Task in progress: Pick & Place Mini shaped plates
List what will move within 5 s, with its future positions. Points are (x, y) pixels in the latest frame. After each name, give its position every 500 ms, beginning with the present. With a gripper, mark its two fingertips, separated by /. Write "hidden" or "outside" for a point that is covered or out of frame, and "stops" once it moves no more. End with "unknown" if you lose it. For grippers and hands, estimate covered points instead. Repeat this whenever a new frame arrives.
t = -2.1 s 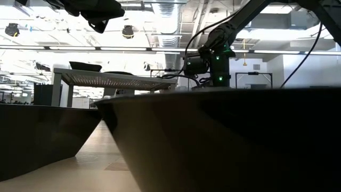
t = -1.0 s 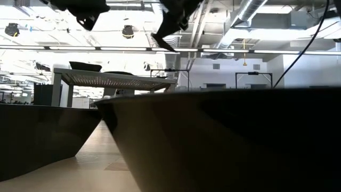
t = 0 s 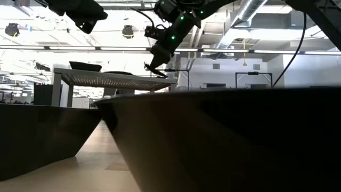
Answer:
black teardrop mini plate: (156, 71) (158, 74) (160, 77) stops
black teardrop mini plate: hidden hidden hidden hidden hidden hidden hidden hidden hidden (207, 62) (163, 43)
robot's left gripper: (106, 17)/(102, 12) (103, 25)/(99, 21) (104, 24)/(100, 20) (105, 20)/(101, 16) (106, 19)/(102, 15) (106, 19)/(102, 14) stops
robot's right gripper: (149, 69)/(149, 69) (149, 71)/(149, 70) (152, 52)/(152, 51) (200, 33)/(200, 34) (308, 78)/(309, 80) (335, 117)/(337, 117) (327, 121)/(330, 121) (338, 143)/outside (322, 127)/(322, 126) (209, 65)/(209, 65) (157, 40)/(157, 40)

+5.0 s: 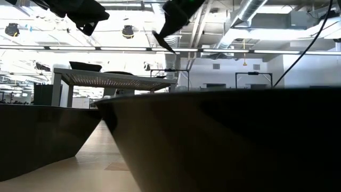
black teardrop mini plate: (163, 43) (152, 62) (152, 72) (153, 75) stops
robot's left gripper: (107, 17)/(103, 12) (108, 16)/(104, 11) (108, 16)/(104, 12) (108, 16)/(104, 12) (108, 16)/(104, 11) (107, 16)/(104, 11) (100, 13)/(95, 7) stops
robot's right gripper: (157, 40)/(157, 40) (148, 62)/(148, 62) (148, 72)/(148, 72) (148, 73)/(148, 72) (146, 60)/(147, 58) (162, 23)/(163, 22) (207, 50)/(206, 49) (253, 68)/(247, 70) (255, 59)/(255, 68) (267, 120)/(267, 125) (269, 136)/(269, 138)

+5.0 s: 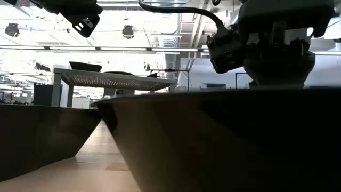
black teardrop mini plate: hidden hidden hidden (167, 45) (163, 49) (155, 56) (151, 65) (151, 69) (150, 75) stops
robot's left gripper: (100, 11)/(95, 4) (100, 10)/(95, 4) (100, 10)/(95, 4) (101, 9)/(95, 3) (101, 10)/(95, 3) (101, 10)/(95, 3) (101, 9)/(95, 3) (101, 9)/(95, 3) (101, 9)/(95, 3) (101, 10)/(95, 3) (83, 10)/(74, 3)
robot's right gripper: (269, 136)/(269, 138) (274, 145)/(274, 147) (267, 145)/(267, 145) (193, 66)/(193, 67) (158, 46)/(159, 46) (158, 53)/(158, 53) (156, 62)/(156, 62) (155, 69)/(155, 69) (153, 71)/(155, 72) (146, 61)/(148, 63) (155, 2)/(157, 4)

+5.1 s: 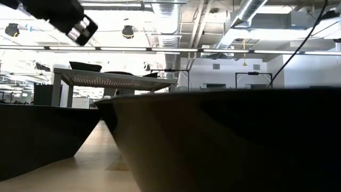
robot's left gripper: (81, 17)/(73, 10) outside outside outside (56, 127)/(50, 126) (27, 113)/(20, 109) (46, 111)/(38, 109) (46, 135)/(33, 136) outside outside outside
robot's right gripper: outside (168, 46)/(169, 49) (162, 40)/(163, 43) (152, 27)/(153, 30) (152, 27)/(153, 29) (153, 30)/(154, 32) (153, 27)/(153, 29) stops

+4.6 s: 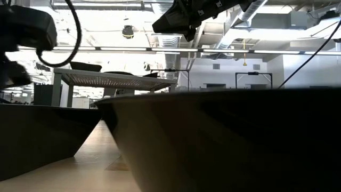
black teardrop mini plate: hidden hidden hidden hidden hidden hidden hidden (32, 88) (101, 39) (121, 53) (129, 55)
robot's left gripper: outside outside outside (55, 116)/(48, 112) (40, 87)/(31, 79) outside outside (13, 78)/(13, 78) (86, 41)/(86, 41) (119, 53)/(119, 53) (116, 55)/(115, 55)
robot's right gripper: (153, 27)/(153, 29) (153, 26)/(153, 29) (152, 26)/(153, 28) (152, 26)/(153, 28) (152, 26)/(153, 28) (152, 26)/(153, 28) (152, 26)/(153, 29) (152, 26)/(153, 29) (153, 34)/(154, 37) (149, 40)/(150, 42) (146, 28)/(146, 28)

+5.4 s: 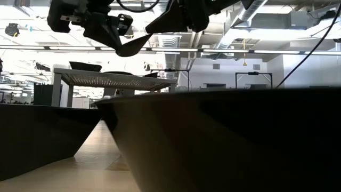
black teardrop mini plate: (132, 46) (132, 43) (134, 41) (136, 43) (137, 44) (139, 45) (146, 44) (151, 50) (151, 62) (151, 74) (151, 74)
robot's left gripper: (119, 49)/(119, 49) (119, 44)/(119, 44) (122, 39)/(122, 39) (123, 38)/(123, 38) (130, 39)/(126, 39) (139, 33)/(132, 32) outside outside outside stops
robot's right gripper: (146, 30)/(146, 29) (146, 31)/(145, 29) (146, 31)/(145, 30) (148, 34)/(147, 34) (148, 34)/(147, 34) (149, 37)/(149, 37) (149, 29)/(150, 28) (154, 41)/(154, 41) (146, 59)/(146, 59) (152, 70)/(153, 69) (153, 72)/(153, 71)

